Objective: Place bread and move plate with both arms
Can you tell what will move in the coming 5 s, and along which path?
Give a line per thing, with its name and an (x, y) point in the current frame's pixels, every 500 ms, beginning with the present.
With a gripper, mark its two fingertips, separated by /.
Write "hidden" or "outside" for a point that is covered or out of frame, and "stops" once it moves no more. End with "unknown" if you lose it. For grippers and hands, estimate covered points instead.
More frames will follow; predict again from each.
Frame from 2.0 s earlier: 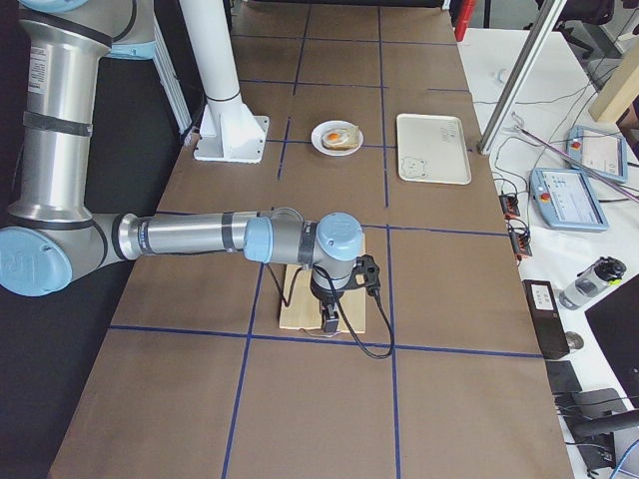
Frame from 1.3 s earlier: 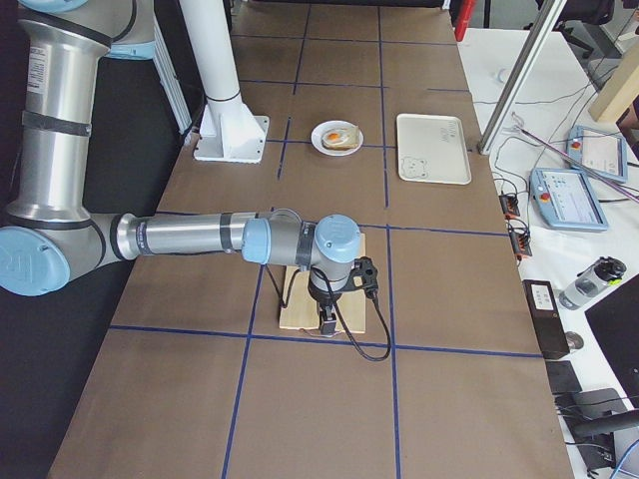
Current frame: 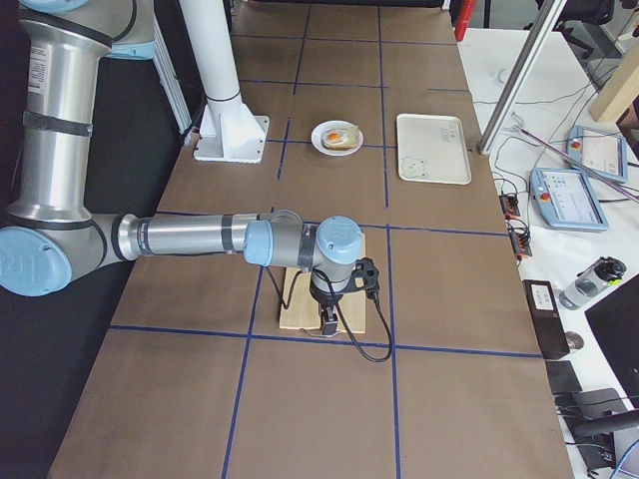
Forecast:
plain bread slice: hidden hidden (333, 265) (333, 265) (333, 265) (333, 265) (333, 265) (333, 265) (335, 258) (340, 226) hidden
robot's right gripper: (319, 294)/(325, 328) (319, 282)/(324, 314) (333, 271)/(334, 300) (335, 264)/(333, 291) (338, 260)/(336, 284) (336, 264)/(335, 284) (336, 271)/(336, 276) (336, 270)/(336, 273) (335, 269)/(335, 270) (337, 243)/(337, 244) (353, 184)/(353, 185)

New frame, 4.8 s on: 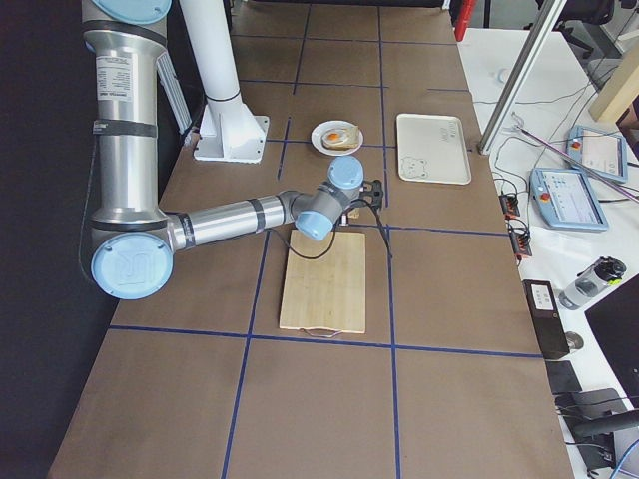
plain bread slice: (343, 210) hidden hidden (345, 126) (343, 128) stops
robot's left gripper: outside outside outside outside outside outside outside outside (347, 25)/(348, 26) (346, 70)/(349, 72) (337, 101)/(339, 99)
robot's right gripper: (345, 213)/(345, 214) (353, 156)/(353, 157) (352, 130)/(352, 131) (346, 127)/(346, 128) (345, 133)/(344, 134) (344, 137)/(344, 137) (344, 138)/(344, 142) (349, 130)/(349, 146) (359, 140)/(355, 163) (361, 170)/(353, 194) (360, 185)/(352, 211)

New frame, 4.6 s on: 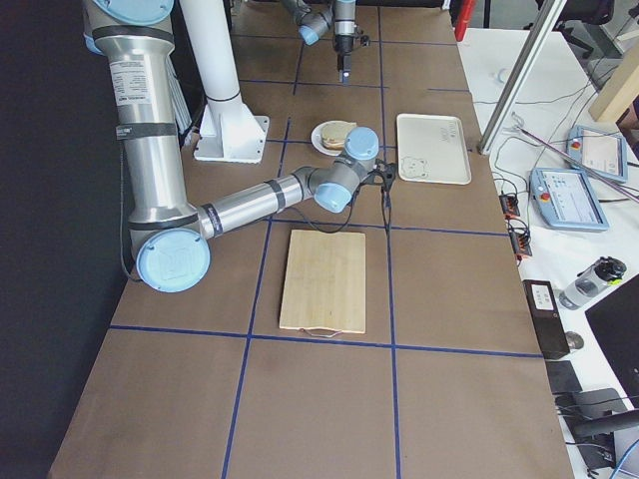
plain bread slice: (339, 132) (339, 132) (339, 132) (339, 132) (339, 132) (339, 132) (339, 132) (340, 131) (351, 127) (363, 122) (386, 122)
white plate with egg toast: (336, 138) (336, 138) (336, 138) (336, 138) (336, 138) (336, 138) (336, 138) (337, 137) (348, 133) (359, 129) (382, 129)
robot's left gripper: (343, 81)/(346, 82) (337, 104)/(340, 100) (338, 112)/(342, 108) (337, 117)/(342, 113) (337, 122)/(341, 119) (336, 126)/(339, 124) (336, 128)/(338, 127) (335, 129)/(337, 128) (335, 127)/(336, 126) (346, 120)/(347, 120) (374, 115)/(375, 115)
robot's right gripper: (361, 176)/(353, 201) (360, 186)/(352, 212) (359, 186)/(351, 212) (355, 187)/(347, 213) (353, 187)/(345, 213) stops

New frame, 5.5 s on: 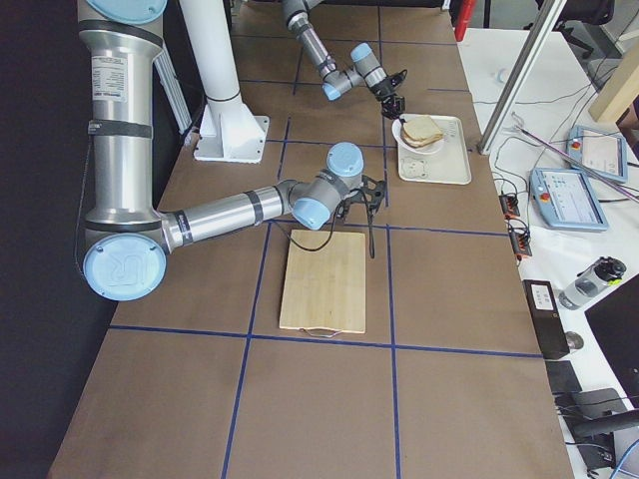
plain bread slice: (422, 128) (427, 131) (432, 134) stops
white plate with egg toast: (417, 135) (423, 138) (428, 141) stops
robot's left gripper: (404, 124)/(405, 123) (416, 131)/(416, 130) (415, 132)/(418, 131) (410, 127)/(416, 124) (403, 101)/(409, 99) (389, 64)/(391, 68) (382, 24)/(378, 34) outside/(376, 4) outside outside outside
robot's right gripper: (352, 194)/(343, 220) (352, 196)/(343, 222) (353, 197)/(344, 223) (354, 197)/(344, 223) (357, 197)/(347, 223) (365, 204)/(355, 232) (359, 242)/(353, 272) (339, 287)/(341, 321) (327, 295)/(328, 330) (326, 293)/(327, 328) (324, 289)/(324, 323)

